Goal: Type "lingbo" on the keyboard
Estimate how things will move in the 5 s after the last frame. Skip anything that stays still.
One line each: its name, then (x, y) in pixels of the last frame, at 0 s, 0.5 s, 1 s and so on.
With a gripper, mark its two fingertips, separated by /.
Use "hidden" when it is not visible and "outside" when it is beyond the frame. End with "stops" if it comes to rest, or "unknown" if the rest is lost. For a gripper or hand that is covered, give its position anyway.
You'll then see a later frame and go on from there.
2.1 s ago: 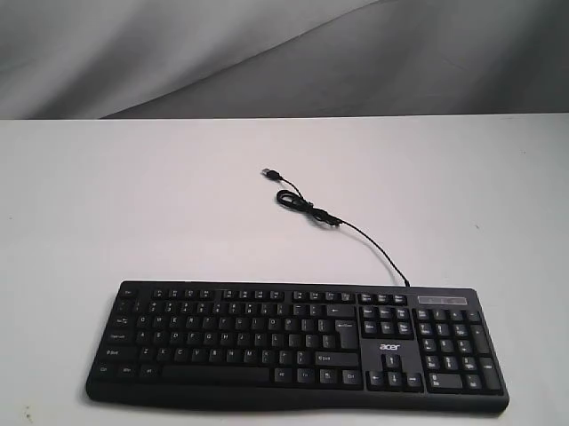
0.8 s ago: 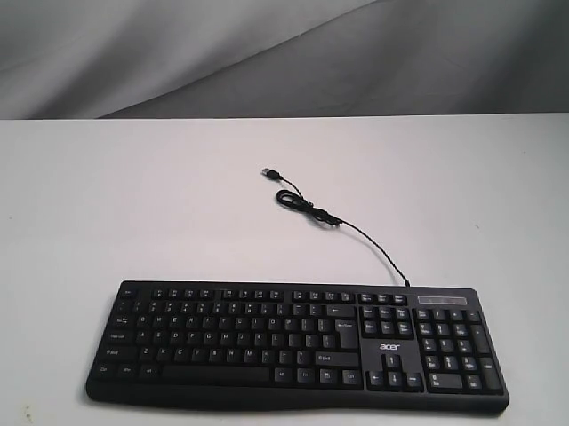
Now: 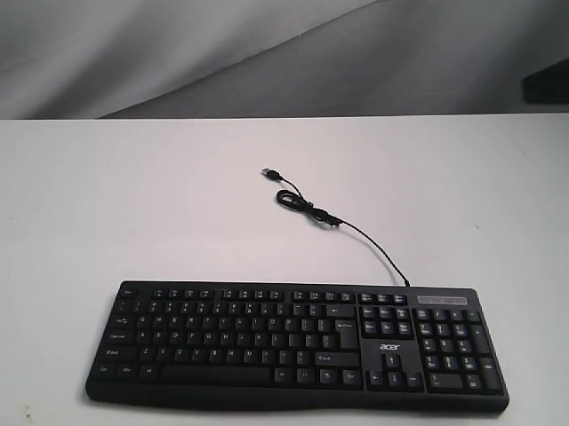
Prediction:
robot's right gripper: (522, 92)/(522, 92) (322, 194)/(322, 194) (263, 254)/(263, 254) (258, 309)/(258, 309) (267, 329)/(267, 329) (270, 334)/(270, 334) (271, 338)/(271, 338) (272, 340)/(272, 340) (250, 317)/(250, 317) stops

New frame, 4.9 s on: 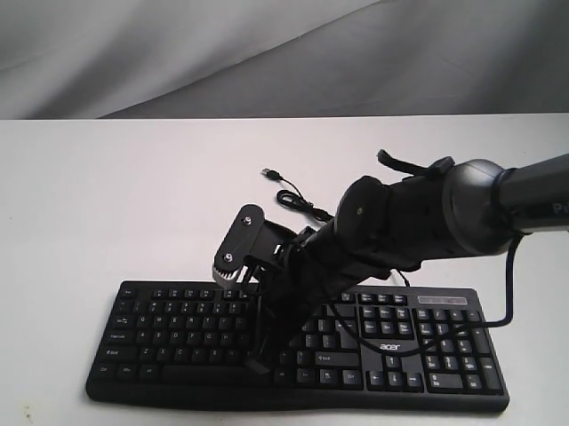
robot's right gripper: (251, 317)/(251, 317) (239, 313)/(239, 313) (219, 338)/(219, 338) (222, 350)/(222, 350) (223, 353)/(223, 353) (225, 357)/(225, 357) (203, 328)/(203, 328) (204, 331)/(204, 331) (205, 334)/(205, 334) (201, 340)/(201, 340) (204, 345)/(204, 345)

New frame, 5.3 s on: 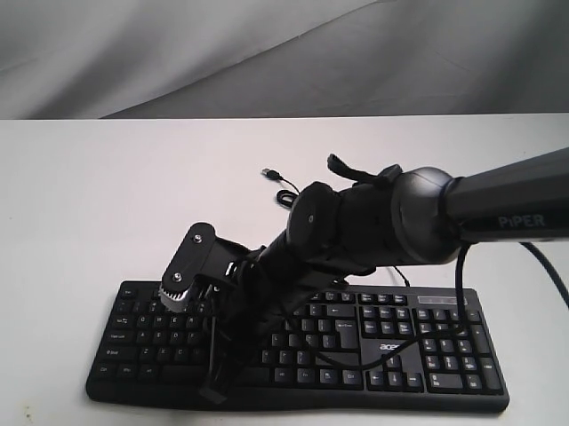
robot's right gripper: (204, 347)/(204, 347) (207, 353)/(207, 353) (213, 319)/(213, 319) (264, 314)/(264, 314) (265, 314)/(265, 314) (265, 313)/(265, 313) (264, 320)/(264, 320) (259, 296)/(259, 296) (297, 65)/(297, 65) outside outside

